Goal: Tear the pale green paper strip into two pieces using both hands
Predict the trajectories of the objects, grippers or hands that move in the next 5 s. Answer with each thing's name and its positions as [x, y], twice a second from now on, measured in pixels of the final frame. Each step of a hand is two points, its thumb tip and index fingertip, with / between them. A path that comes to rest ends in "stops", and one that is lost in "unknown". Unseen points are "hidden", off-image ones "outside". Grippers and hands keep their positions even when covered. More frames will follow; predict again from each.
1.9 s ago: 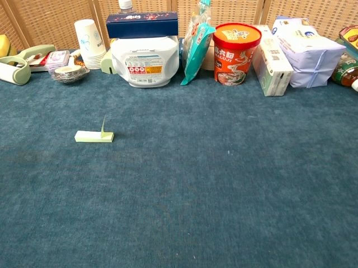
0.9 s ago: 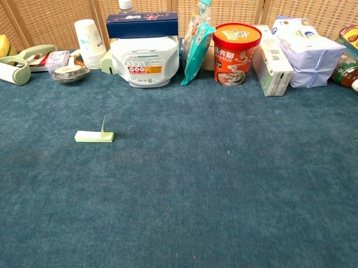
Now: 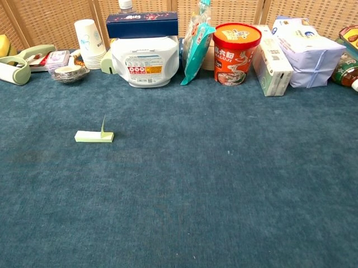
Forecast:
pale green sticky note pad: [94, 137] [94, 137] [94, 137] [94, 137] [94, 137] [94, 137] [93, 137] [93, 137] [94, 137] [94, 136] [90, 117]
pale green paper strip: [103, 128] [103, 128] [103, 128] [103, 128] [103, 128] [103, 128] [102, 129] [101, 129] [103, 128] [103, 129] [102, 112]
left robot hand: outside [20, 116]/[40, 95] [42, 126]/[58, 108] [62, 136]/[76, 120] [75, 141]/[87, 127] [81, 141]/[89, 130] [82, 141]/[88, 131] [82, 141]/[89, 132] [84, 141]/[91, 131] [85, 141]/[91, 131] [82, 122]/[88, 111]

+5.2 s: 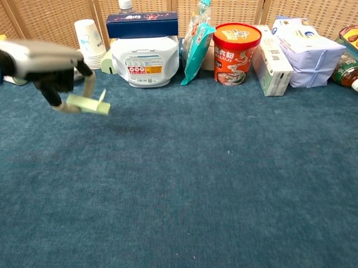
pale green sticky note pad: [88, 104] [74, 59] [79, 58] [97, 59] [117, 56] [137, 57] [153, 65] [163, 71] [167, 75] [172, 71] [174, 69]
pale green paper strip: [102, 100] [96, 56] [103, 55] [119, 58] [138, 58] [158, 60] [174, 69] [185, 75] [189, 78] [194, 74] [197, 73]
left robot hand: [79, 109]/[86, 98] [71, 69]/[74, 52] [77, 67]/[80, 51] [92, 67]/[95, 53] [110, 63]/[113, 50] [128, 63]/[132, 51] [143, 72]/[148, 58] [153, 79]/[158, 64] [156, 83]/[162, 67] [162, 78]/[167, 64] [165, 76]/[170, 62]
right robot hand: outside outside [350, 67]/[338, 23] [331, 70]/[318, 24] [306, 82]/[292, 40] [280, 77]/[269, 59] [245, 78]/[231, 56] [226, 87]/[211, 65] [221, 83]/[207, 61] [215, 82]/[201, 61] [210, 88]/[196, 66]

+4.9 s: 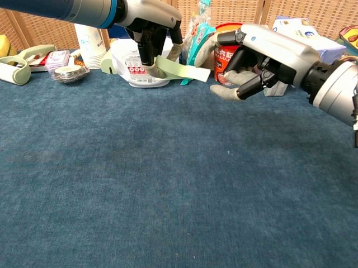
pale green sticky note pad: [174, 69] [175, 70] [176, 71] [177, 74] [177, 76] [177, 78] [176, 78] [176, 77] [178, 74] [181, 76] [180, 77]
pale green paper strip: [197, 73] [196, 75] [193, 73] [191, 75] [190, 75] [190, 76] [192, 75] [193, 75] [192, 74] [195, 74] [193, 76]
left robot hand: [164, 76]/[169, 61] [166, 76]/[170, 62] [167, 77]/[172, 63] [168, 81]/[173, 66] [168, 83]/[174, 68] [167, 85]/[173, 69] [167, 86]/[173, 70] [166, 85]/[173, 68] [168, 82]/[175, 66] [171, 83]/[178, 67] [170, 85]/[177, 69]
right robot hand: [211, 88]/[196, 66] [208, 88]/[194, 68] [200, 85]/[188, 66] [194, 83]/[185, 67] [192, 81]/[184, 68] [194, 82]/[185, 69] [199, 80]/[189, 66] [205, 79]/[193, 60] [206, 79]/[195, 60] [192, 82]/[177, 63] [187, 84]/[177, 70]

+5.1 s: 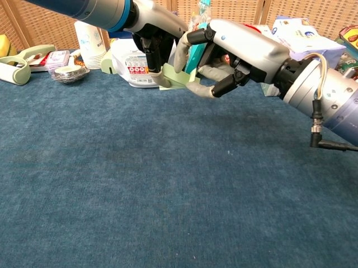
pale green sticky note pad: [180, 78] [175, 78] [174, 80] [175, 81] [176, 81] [176, 81] [175, 79] [163, 73] [150, 70] [143, 69] [143, 68]
pale green paper strip: [193, 77] [190, 78] [187, 80] [187, 82] [189, 82] [192, 80] [196, 76] [209, 71] [233, 70] [262, 71] [280, 76]
left robot hand: [169, 85]/[176, 69] [165, 86]/[173, 70] [164, 87]/[172, 71] [166, 88]/[173, 72] [166, 89]/[174, 73] [168, 89]/[175, 73] [166, 87]/[173, 71] [152, 81]/[159, 66] [140, 78]/[146, 62] [133, 77]/[139, 61] [133, 76]/[138, 61]
right robot hand: [187, 84]/[177, 71] [189, 84]/[182, 73] [190, 83]/[185, 75] [187, 84]/[186, 77] [186, 85]/[191, 79] [187, 84]/[193, 78] [192, 78]/[199, 73] [208, 72]/[216, 69] [234, 71]/[241, 67] [263, 73]/[271, 69] [287, 78]/[286, 58]

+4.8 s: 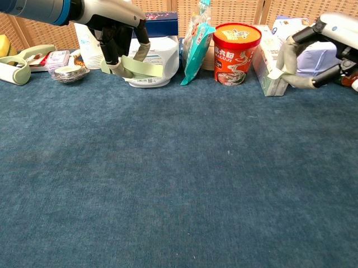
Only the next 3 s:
pale green sticky note pad: [141, 68] [145, 68] [151, 75] [155, 99] [157, 113] stops
pale green paper strip: [280, 73] [279, 82] [261, 137] [253, 159] stops
left robot hand: [131, 76]/[137, 61] [135, 75]/[140, 60] [140, 78]/[147, 65] [146, 78]/[159, 62] [129, 59]/[145, 37] [8, 30]/[27, 2] outside
right robot hand: [282, 75]/[290, 73] [294, 82]/[279, 36] [302, 76]/[294, 15] [306, 73]/[300, 6] [309, 70]/[305, 4] [342, 72]/[343, 7] outside

